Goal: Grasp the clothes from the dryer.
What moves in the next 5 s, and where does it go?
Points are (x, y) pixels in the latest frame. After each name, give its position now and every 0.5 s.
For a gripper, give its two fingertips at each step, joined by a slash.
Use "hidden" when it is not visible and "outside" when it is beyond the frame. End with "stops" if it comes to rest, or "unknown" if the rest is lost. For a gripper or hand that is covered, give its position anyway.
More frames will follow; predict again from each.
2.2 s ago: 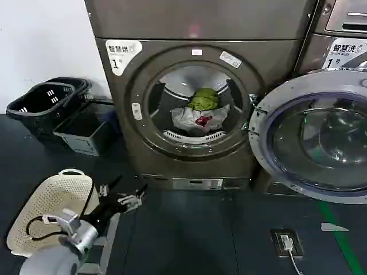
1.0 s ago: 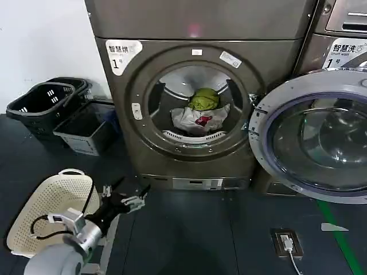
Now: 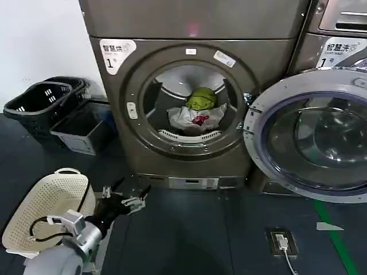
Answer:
white garment with red print: (196, 119) (193, 118) (184, 117) (179, 117) (173, 117) (173, 117) (174, 117) (173, 119) (174, 121) (174, 123) (173, 126)
robot's left gripper: (127, 180)/(147, 186) (129, 179)/(148, 185) (130, 179)/(149, 185) (130, 179)/(149, 186) (130, 180)/(149, 186) (128, 178)/(148, 184) (125, 176)/(145, 181) (125, 174)/(145, 179) stops

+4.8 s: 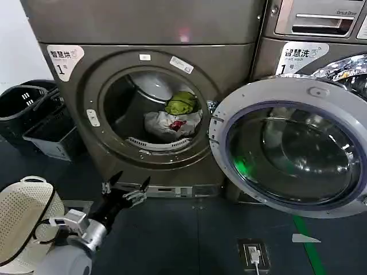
white garment with red print: (173, 125) (174, 128) (172, 133) (171, 137) (172, 142) (172, 147) (171, 153) (171, 160) (171, 164) (171, 167) (171, 171)
robot's left gripper: (125, 173)/(145, 178) (124, 174)/(145, 178) (124, 173)/(145, 178) (124, 173)/(145, 177) (124, 174)/(145, 178) (125, 174)/(145, 179) (125, 174)/(146, 179) (123, 173)/(144, 178) (121, 164)/(143, 172) (135, 150)/(151, 163) (158, 145)/(167, 161)

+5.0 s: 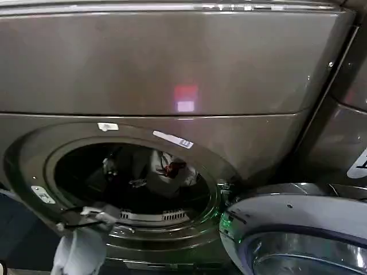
robot's left gripper: (158, 145)/(167, 161) (170, 151)/(175, 168) (169, 155)/(170, 172) (167, 158)/(168, 174) (168, 157)/(169, 172) (172, 162)/(173, 176) (167, 169)/(169, 182) (167, 172)/(169, 185) (170, 175)/(172, 183) (170, 177)/(171, 181) (171, 179)/(171, 180)

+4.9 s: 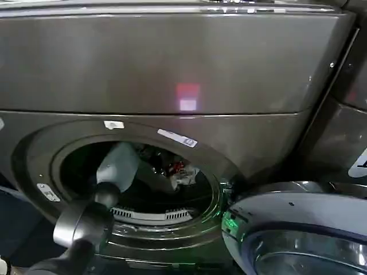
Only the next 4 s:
white garment with red print: (169, 171) (168, 168) (165, 160) (162, 143) (160, 142) (159, 146) (160, 153) (160, 161) (161, 165)
robot's left gripper: (171, 179)/(171, 180) (172, 178)/(172, 178) (169, 162)/(169, 162) (172, 135)/(172, 135) (165, 126)/(165, 126) (154, 133)/(154, 133) (148, 145)/(148, 145) (150, 150)/(150, 150) (152, 151)/(152, 151)

